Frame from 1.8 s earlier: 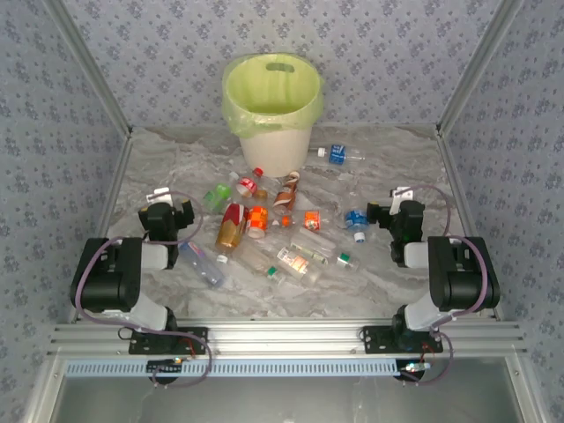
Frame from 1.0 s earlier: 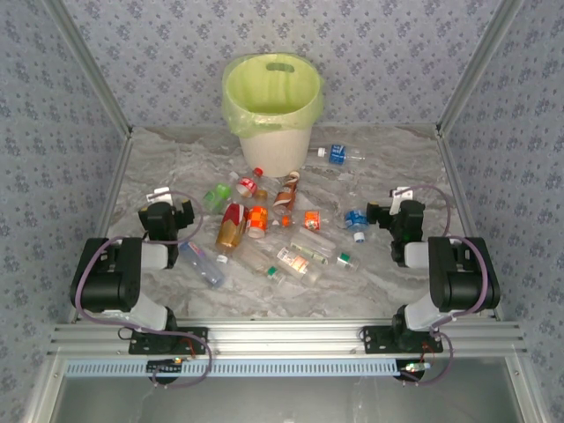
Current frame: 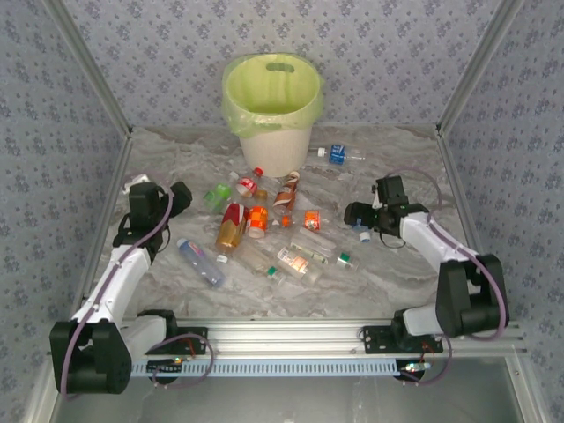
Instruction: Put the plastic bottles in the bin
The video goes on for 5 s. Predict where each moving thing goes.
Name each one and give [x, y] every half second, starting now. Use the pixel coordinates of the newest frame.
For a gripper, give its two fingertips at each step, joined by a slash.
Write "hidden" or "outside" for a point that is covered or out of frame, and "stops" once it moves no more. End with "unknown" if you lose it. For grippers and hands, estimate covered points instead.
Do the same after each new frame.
clear water bottle with light blue label: [360, 214] [364, 212] [357, 169] [321, 101] [291, 74] hidden hidden hidden hidden hidden hidden
blue-tinted bottle with white cap: [201, 263] [201, 263] [201, 263] [201, 263] [201, 263] [201, 263] [201, 264] [202, 263] [195, 256] [189, 157] [208, 116]
robot's left gripper: [154, 206]/[180, 188] [161, 214]/[186, 197] [158, 216]/[183, 197] [157, 234]/[181, 211] [163, 256]/[186, 232] [169, 267]/[190, 242] [176, 274]/[198, 250] [191, 268]/[205, 252] [187, 257]/[197, 247] [175, 171]/[185, 162] [209, 72]/[220, 67]
robot's right gripper: [350, 216]/[379, 223] [353, 223]/[376, 227] [358, 198]/[377, 200] [310, 97]/[330, 92] [275, 83]/[293, 77] [279, 91]/[301, 85] [301, 115]/[333, 104] [336, 161]/[372, 155] [351, 157]/[386, 160] [361, 156]/[392, 168] [362, 160]/[392, 173]

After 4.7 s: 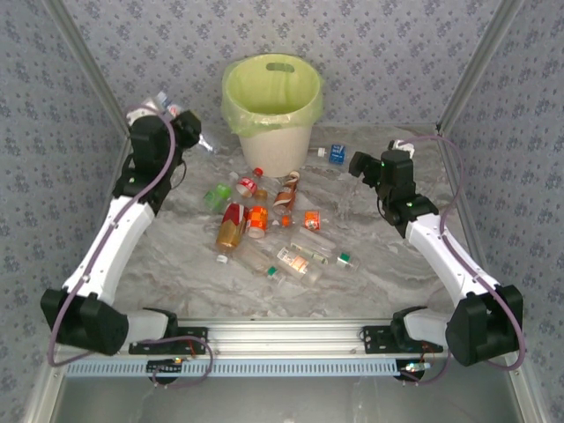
blue-tinted bottle with white cap: [188, 123] [218, 113] [248, 102] [270, 99] hidden hidden hidden hidden hidden hidden hidden
clear bottle with dark blue label: [342, 155] [342, 155] [342, 155] [342, 155] [342, 155] [342, 155] [342, 155] [341, 156] [340, 157] [341, 156] [347, 116]
red and gold bottle: [231, 231] [231, 232] [230, 232] [226, 237] [222, 241] stops
cola bottle with red cap: [247, 187] [246, 187] [246, 188] [242, 194] [238, 199] stops
robot's left gripper: [181, 124]/[191, 116] [218, 59]/[230, 55] [243, 61]/[256, 61] [264, 108]/[280, 111] [257, 92]/[285, 98] [251, 85]/[282, 89] [230, 104]/[263, 109] [175, 120]/[212, 115] [124, 167]/[156, 146] [123, 181]/[152, 159] [150, 204]/[176, 183]
robot's right gripper: [361, 157]/[390, 170] [364, 159]/[394, 173] [367, 166]/[397, 179] [368, 170]/[398, 183] [354, 173]/[385, 178] [341, 159]/[365, 148] [339, 161]/[357, 145] [334, 169]/[348, 150] [334, 170]/[345, 154] [338, 164]/[346, 152] [343, 121]/[356, 107]

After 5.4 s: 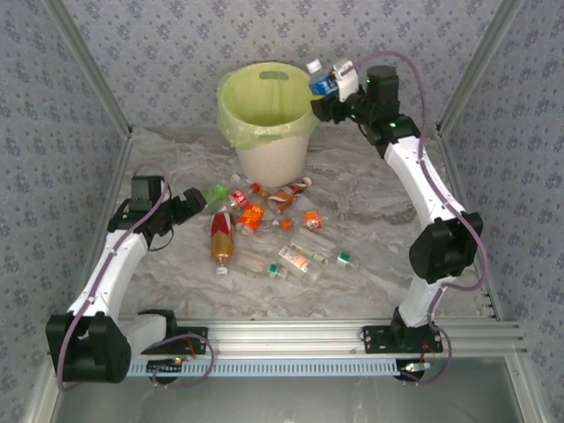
clear bottle with dark blue label: [326, 88] [286, 77] hidden hidden hidden hidden hidden hidden hidden hidden hidden
red and gold bottle: [222, 241] [222, 241] [222, 241] [222, 241] [222, 241] [221, 240] [220, 239] [223, 191] [232, 126] [252, 79] [261, 79]
robot's left gripper: [175, 219]/[200, 201] [186, 233]/[210, 216] [195, 246]/[220, 231] [202, 246]/[231, 238] [210, 243]/[235, 241] [214, 239]/[232, 238] [212, 237]/[229, 236] [202, 205]/[219, 203] [221, 124]/[238, 123] [244, 66]/[261, 66] [250, 75]/[268, 79]
robot's right gripper: [313, 98]/[330, 87] [273, 84]/[292, 76] [265, 102]/[290, 91] [294, 120]/[328, 107] [349, 155]/[384, 161] [348, 161]/[381, 166] [323, 188]/[354, 179] [320, 191]/[351, 180] [320, 189]/[350, 179] [329, 187]/[361, 180] [336, 188]/[370, 184]

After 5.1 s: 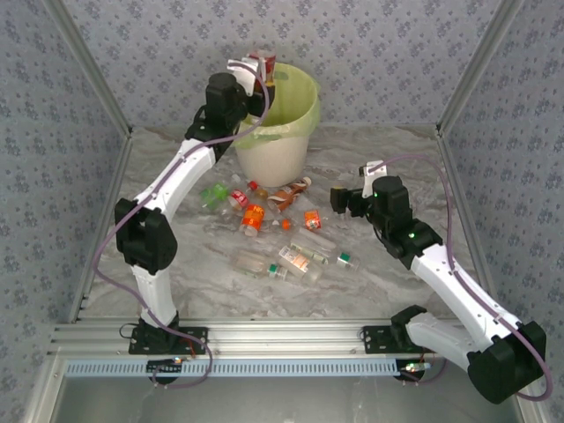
red and gold bottle: [262, 81] [260, 113] [259, 126] stops
clear bottle with orange cap: [310, 220] [310, 220] [310, 220] [310, 220] [311, 219] [313, 214] [316, 209] stops
clear bottle with green neck band: [325, 249] [325, 249] [325, 249] [325, 249] [324, 247] [322, 246] [321, 247] [320, 238] [319, 215] [311, 166] [294, 108]
clear bottle with white and orange label: [297, 262] [297, 262] [297, 262] [297, 262] [297, 262] [297, 262] [295, 265] [290, 269] stops
robot's left gripper: [249, 79]/[268, 85] [243, 81]/[272, 88] [237, 82]/[270, 89] [210, 113]/[242, 110] [163, 165]/[194, 151] [145, 192]/[174, 172] [147, 194]/[175, 173] [150, 195]/[178, 174] [153, 196]/[180, 176] [157, 197]/[185, 177] [157, 200]/[184, 180]
robot's right gripper: [337, 188]/[370, 184] [338, 189]/[372, 185] [334, 211]/[366, 205] [319, 227]/[348, 218] [309, 241]/[337, 230] [301, 240]/[326, 227] [303, 249]/[326, 235] [307, 241]/[324, 232] [308, 213]/[324, 204] [297, 156]/[314, 149] [282, 89]/[300, 82]

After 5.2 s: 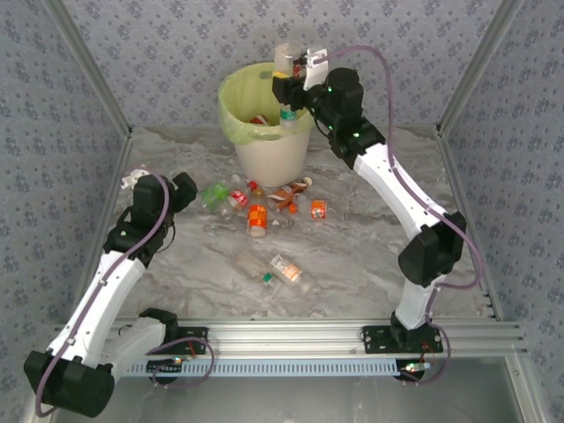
bottle with bright green label: [216, 194] [216, 194] [216, 194] [216, 194] [216, 194] [216, 192] [216, 190] [216, 188] [217, 185] [209, 171] [193, 132]
clear bottle with green neck band: [287, 87] [292, 85] [282, 123] [279, 129] stops
robot's left gripper: [155, 200]/[183, 180] [154, 204]/[181, 183] [155, 205]/[183, 185] [158, 206]/[183, 186] [164, 190]/[193, 177] [178, 188]/[207, 185] [189, 185]/[216, 188] [202, 192]/[224, 196] [206, 198]/[222, 201] [202, 192]/[217, 194] [188, 158]/[204, 155]
robot's right gripper: [276, 74]/[294, 68] [282, 72]/[300, 69] [275, 93]/[300, 87] [287, 111]/[317, 101] [311, 155]/[344, 145] [324, 166]/[358, 160] stops

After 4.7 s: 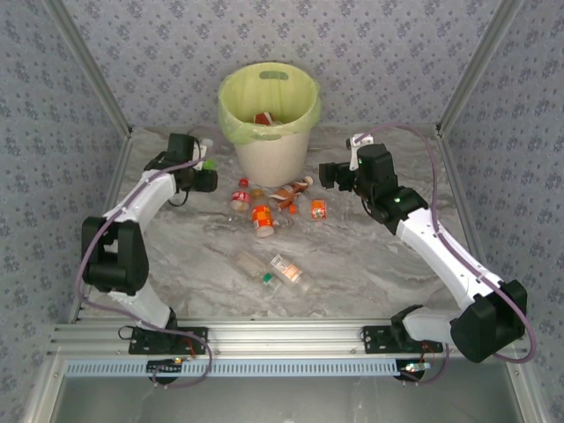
bottle with bright green label: [205, 166] [184, 109] [219, 67] [248, 62] [256, 109] [256, 121] stops
robot's left gripper: [196, 181]/[211, 182] [182, 132]/[199, 128] [210, 79]/[228, 77] [240, 72]/[256, 76] [235, 87]/[261, 98] [239, 76]/[269, 87] [227, 88]/[258, 96] [200, 124]/[233, 124] [158, 168]/[190, 155] [149, 181]/[179, 165] [149, 183]/[179, 167]
robot's right gripper: [326, 165]/[360, 162] [323, 164]/[356, 160] [324, 163]/[358, 159] [329, 165]/[364, 162] [330, 167]/[365, 164] [325, 173]/[359, 169] [320, 194]/[350, 184] [319, 211]/[341, 195] [316, 217]/[327, 194] [321, 226]/[326, 206] [325, 225]/[330, 211]

